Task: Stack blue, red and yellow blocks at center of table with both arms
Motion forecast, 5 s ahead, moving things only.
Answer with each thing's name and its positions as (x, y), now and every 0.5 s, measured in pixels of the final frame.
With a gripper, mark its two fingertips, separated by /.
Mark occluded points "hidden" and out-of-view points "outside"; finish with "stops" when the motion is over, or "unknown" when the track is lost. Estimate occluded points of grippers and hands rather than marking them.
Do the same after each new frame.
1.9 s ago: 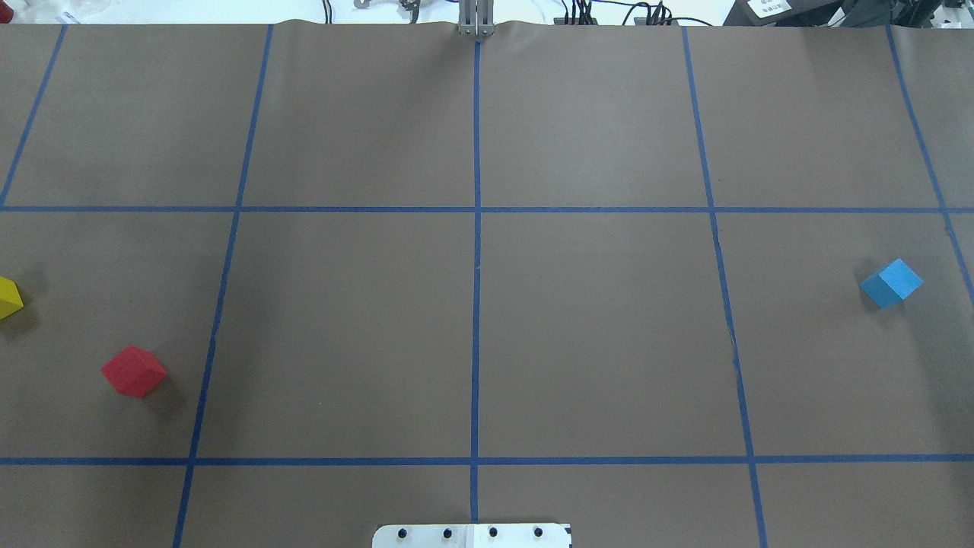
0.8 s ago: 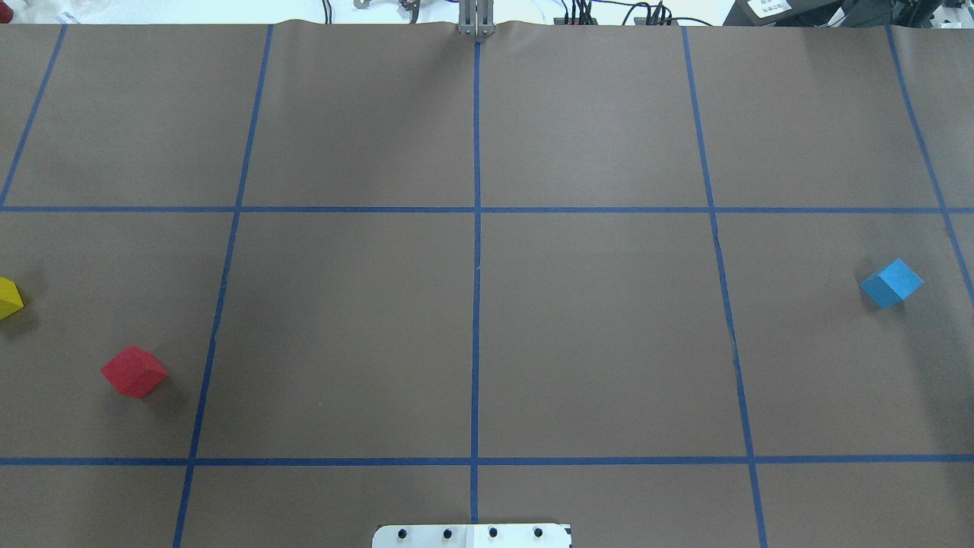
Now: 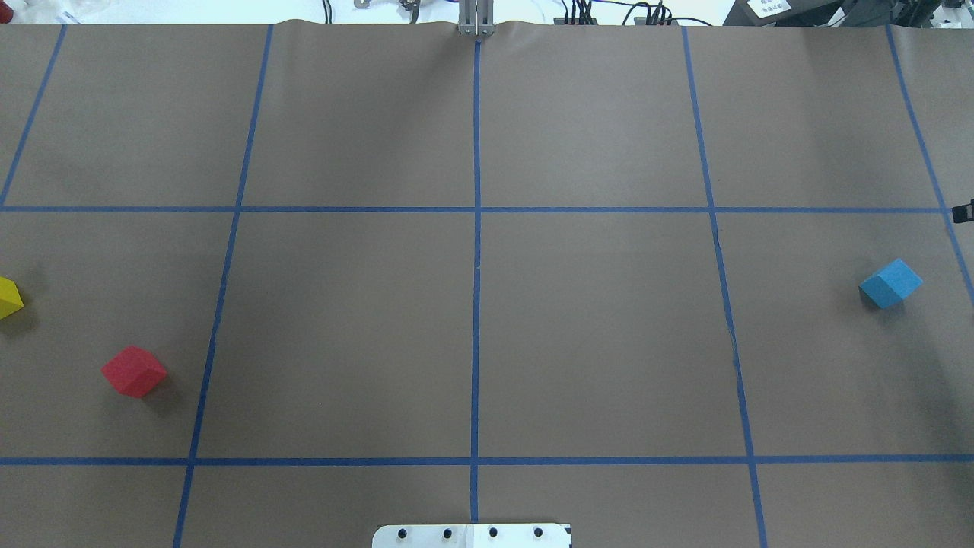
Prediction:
blue block: (892, 283) (892, 283) (890, 283) (889, 283) (868, 274) (780, 234) (690, 197) (552, 226) (473, 263) (473, 268) (473, 272)
robot's right gripper: (962, 216)/outside (930, 271)/outside (912, 301)/(953, 275) (886, 305)/(925, 280) (866, 294)/(891, 277) (814, 250)/(837, 240) (673, 193)/(701, 192) (530, 223)/(563, 224) (458, 263)/(490, 265) (457, 272)/(494, 273) (458, 228)/(515, 231)

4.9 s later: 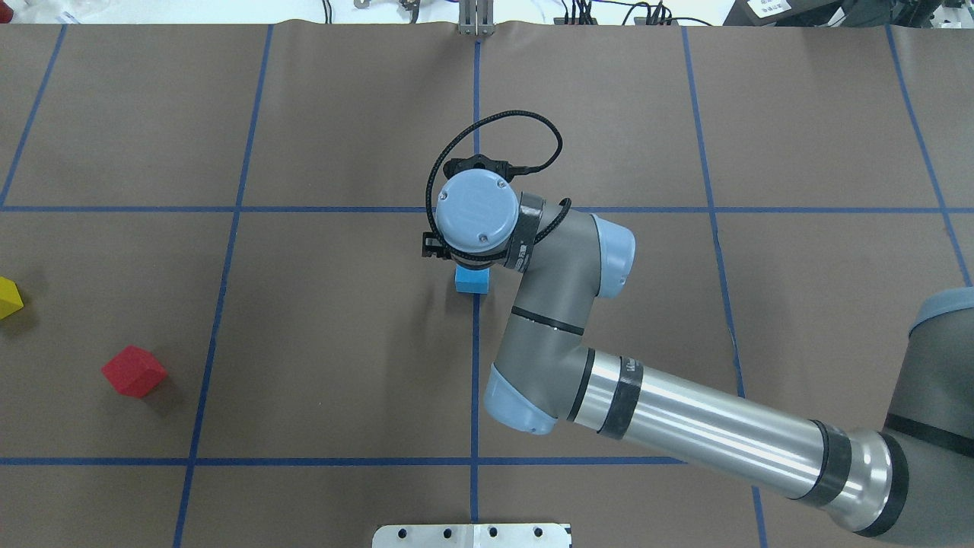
red block: (134, 371) (134, 371) (134, 371) (134, 371) (134, 371) (137, 371) (139, 371) (184, 347) (293, 280) (425, 234) (471, 231)
robot's left gripper: outside outside outside/(36, 211) (60, 284)/(98, 321) (96, 332)/(133, 370) (104, 349)/(139, 388) (121, 357)/(147, 387) (166, 345)/(187, 365) (266, 264)/(297, 274) (421, 222)/(457, 225) (460, 224)/(495, 228)
robot's right gripper: (450, 255)/(506, 257) (541, 130)/(601, 134) (778, 60)/(839, 52) (965, 74)/outside outside outside outside outside outside outside outside

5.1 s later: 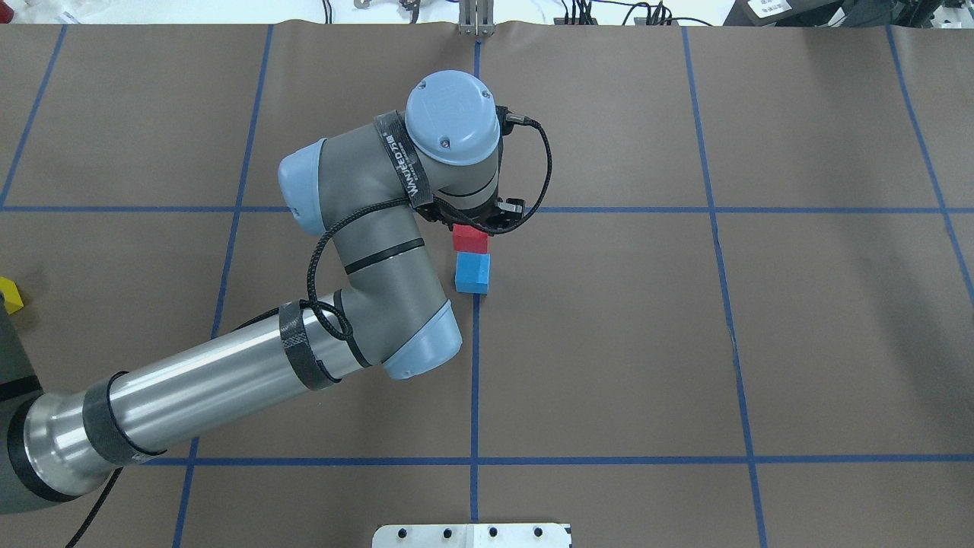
red block: (470, 233) (472, 253) (473, 262) stops
robot's left gripper: (457, 227)/(491, 231) (458, 246)/(491, 250) (461, 259)/(495, 262) (457, 261)/(490, 264) (458, 260)/(492, 263) (457, 260)/(490, 263) (453, 257)/(494, 261) (419, 229)/(479, 238) (195, 197)/(251, 222) outside/(33, 239) outside

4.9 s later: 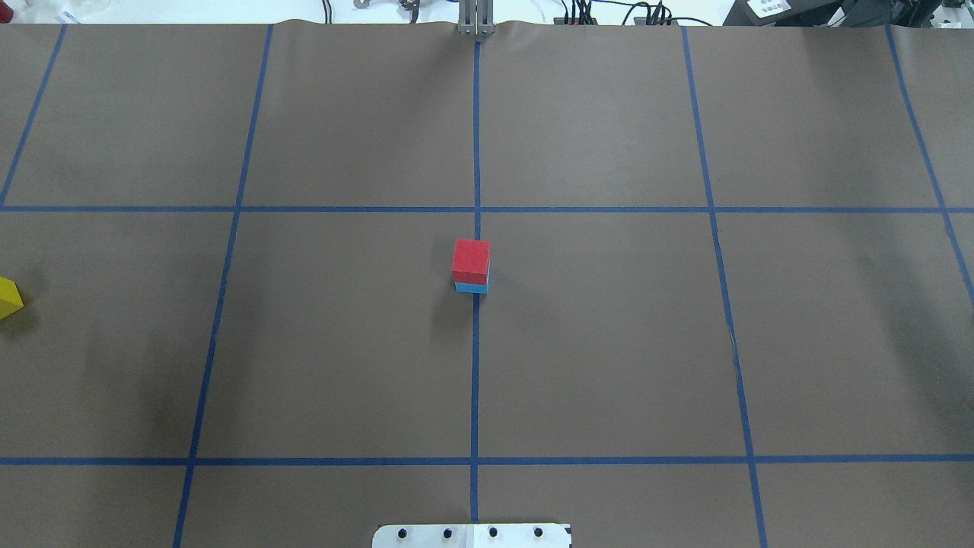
yellow block: (5, 297) (5, 297) (5, 297) (5, 297) (5, 297) (5, 297) (5, 297) (21, 287) (99, 215) (235, 151) (354, 178)
robot's left gripper: outside outside outside outside outside outside outside (6, 281)/(21, 305) (89, 219)/(112, 225) (216, 144)/(248, 140) (381, 182)/(420, 179)

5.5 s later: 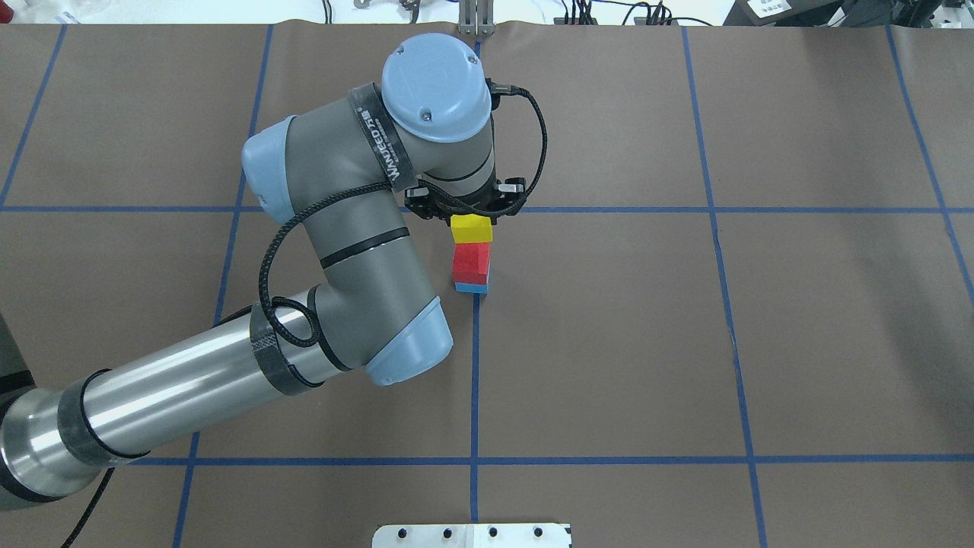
yellow block: (472, 222) (468, 237) (467, 241) stops
robot's left gripper: (453, 219)/(491, 218) (451, 238)/(488, 238) (451, 242)/(488, 242) (452, 243)/(488, 245) (453, 242)/(489, 247) (453, 241)/(489, 248) (454, 244)/(490, 251) (444, 242)/(505, 255) (351, 205)/(416, 225) (54, 110)/(116, 140) outside

